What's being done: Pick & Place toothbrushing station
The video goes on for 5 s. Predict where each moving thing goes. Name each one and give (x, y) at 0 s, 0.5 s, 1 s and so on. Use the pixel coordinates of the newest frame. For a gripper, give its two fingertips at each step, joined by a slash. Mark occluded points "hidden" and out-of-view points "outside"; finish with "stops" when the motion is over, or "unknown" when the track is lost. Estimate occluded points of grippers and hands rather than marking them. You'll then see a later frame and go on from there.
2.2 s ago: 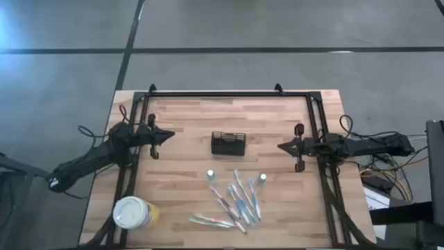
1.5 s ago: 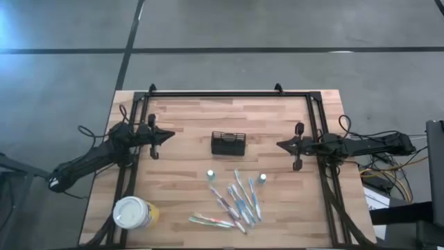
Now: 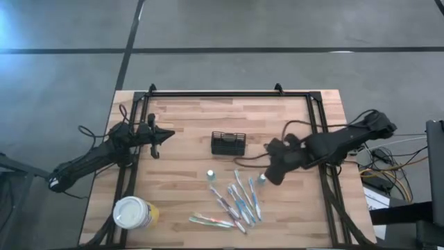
robot's right gripper: (269, 162)/(269, 162) (257, 172)/(260, 167) (261, 176)/(268, 170) (261, 181)/(267, 175) (261, 179)/(267, 173) (259, 180)/(266, 175) (260, 180)/(265, 175) (261, 179)/(264, 177) (258, 178)/(260, 175) (254, 170)/(257, 167) (255, 149)/(257, 146)

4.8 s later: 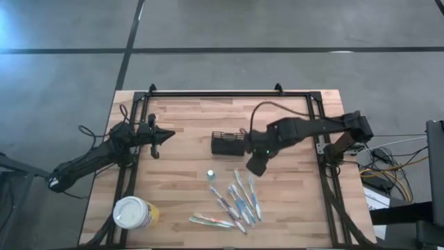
robot's right gripper: (257, 158)/(259, 155) (251, 137)/(253, 134) (234, 134)/(236, 130) (231, 133)/(232, 129) (228, 137)/(228, 133) (231, 140)/(231, 136) (231, 144)/(231, 140) (231, 145)/(231, 141) stops

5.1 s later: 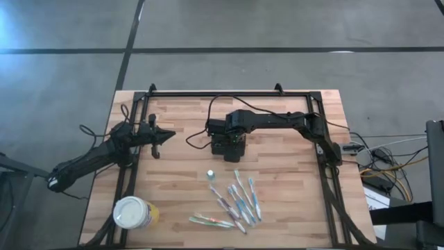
robot's right gripper: (229, 146)/(229, 142) (230, 146)/(230, 142) (230, 147)/(231, 143) (230, 147)/(230, 143) (228, 147)/(229, 141) (227, 145)/(228, 139) (207, 130)/(207, 124) (226, 122)/(226, 120) (250, 133)/(250, 133) (268, 130)/(268, 130) (280, 130)/(280, 130)

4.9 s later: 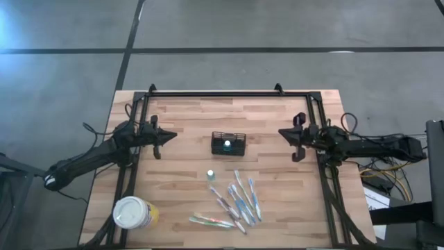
small teal bottle with white cap: (211, 176) (211, 176) (211, 176) (211, 176) (211, 176) (211, 176) (211, 176) hidden hidden (207, 167) (192, 155)
robot's left gripper: (177, 135)/(177, 135) (177, 135)/(177, 135) (176, 133)/(176, 133) (186, 138)/(186, 138) (210, 156)/(209, 161) (214, 168)/(212, 178) (213, 168)/(212, 179) (214, 168)/(213, 178) (214, 169)/(213, 174) (212, 164)/(211, 169) (185, 146)/(185, 151)

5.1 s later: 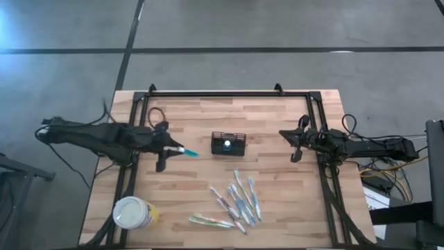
small teal bottle with white cap: (188, 152) (183, 147) (177, 143) (178, 142) (185, 142) (204, 143) (230, 142) stops
robot's left gripper: (181, 145)/(181, 150) (175, 142)/(175, 147) (169, 139)/(170, 143) (173, 141)/(173, 145) (175, 135)/(175, 140) (206, 146)/(205, 152) (227, 135)/(226, 140) (230, 135)/(229, 140) (232, 135)/(231, 140) (231, 137)/(230, 141) (230, 138)/(229, 143)

